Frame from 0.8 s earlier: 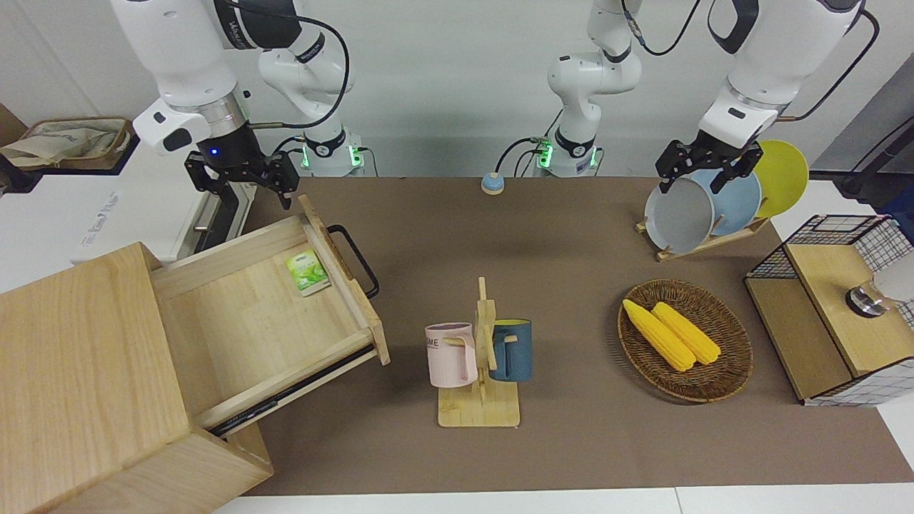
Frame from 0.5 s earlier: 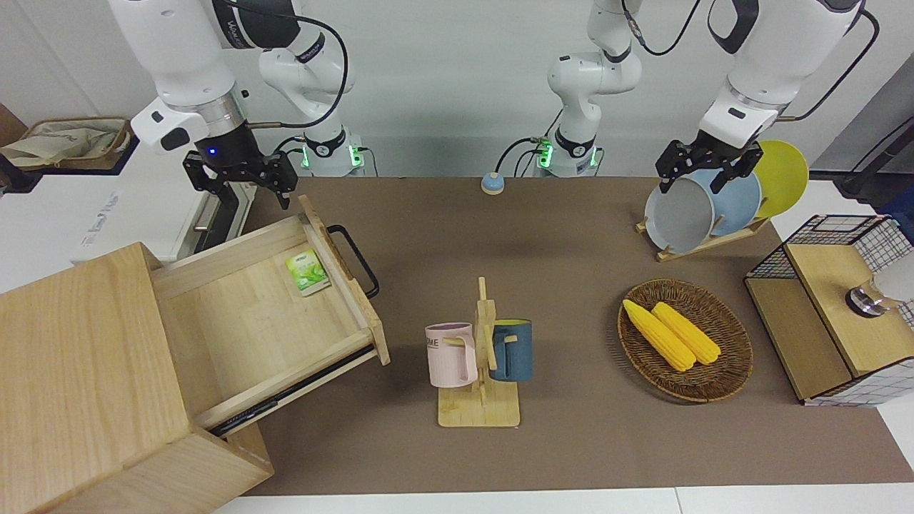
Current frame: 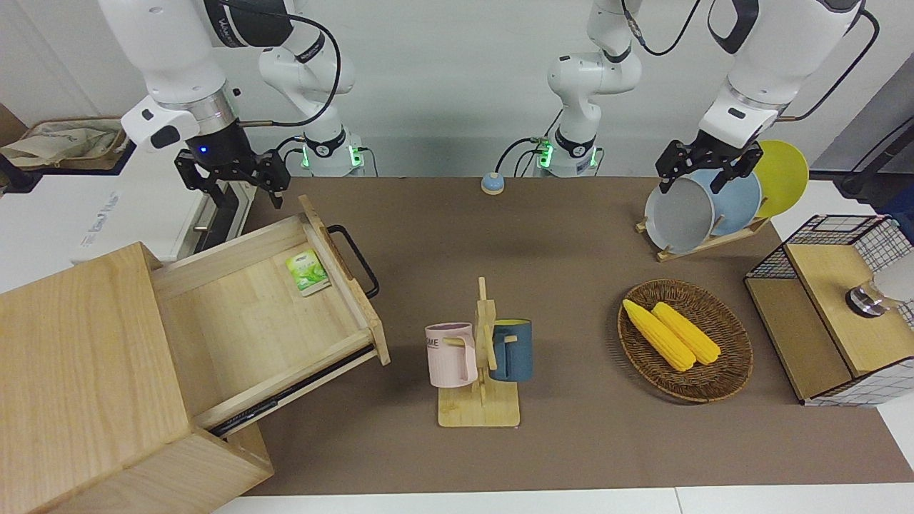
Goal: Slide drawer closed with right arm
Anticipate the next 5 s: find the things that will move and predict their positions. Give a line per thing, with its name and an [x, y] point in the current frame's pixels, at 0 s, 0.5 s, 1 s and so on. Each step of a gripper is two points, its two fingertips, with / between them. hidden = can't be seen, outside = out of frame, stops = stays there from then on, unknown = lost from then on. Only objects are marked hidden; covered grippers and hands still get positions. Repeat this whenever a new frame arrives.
left gripper: [216, 200]/[277, 206] [216, 200]/[277, 206] [229, 202]/[265, 207] [244, 204]/[255, 207] [250, 191]/[256, 193] [324, 180]/[330, 180] [368, 191]/[374, 191] [380, 223]/[386, 222] [384, 248]/[390, 246] [380, 266]/[387, 263] [366, 282]/[374, 279]

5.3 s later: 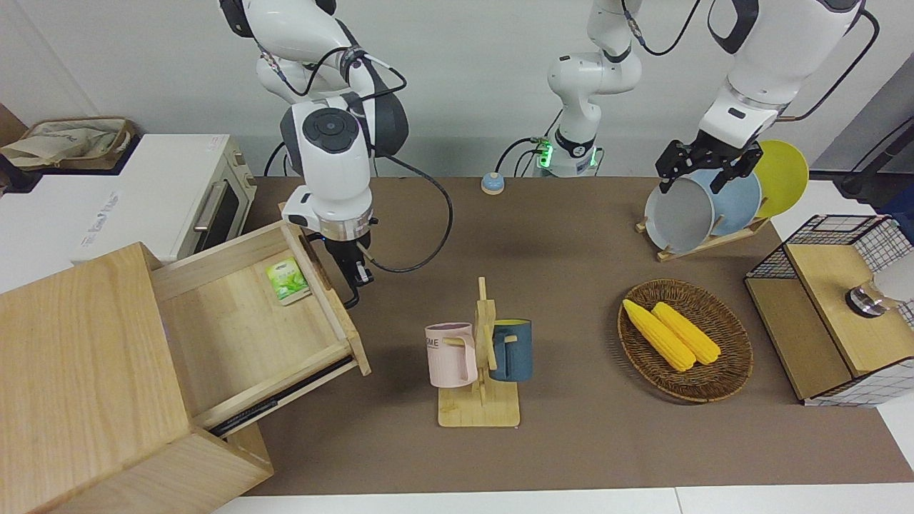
wooden drawer with black handle: [244, 327] [211, 342] [181, 357] [153, 371] [126, 384] [111, 391] stops
small green packet: [288, 281] [255, 295] [224, 308] [195, 322] [177, 330] hidden hidden hidden hidden hidden hidden
left gripper: [353, 288]/[360, 286] [321, 305]/[328, 302] [294, 321]/[301, 318] [266, 332]/[273, 329] [241, 338]/[248, 335] [229, 343]/[236, 340] [230, 343]/[237, 340] [278, 323]/[285, 320] [286, 272]/[292, 269] [269, 235]/[275, 233] [241, 213]/[253, 213]

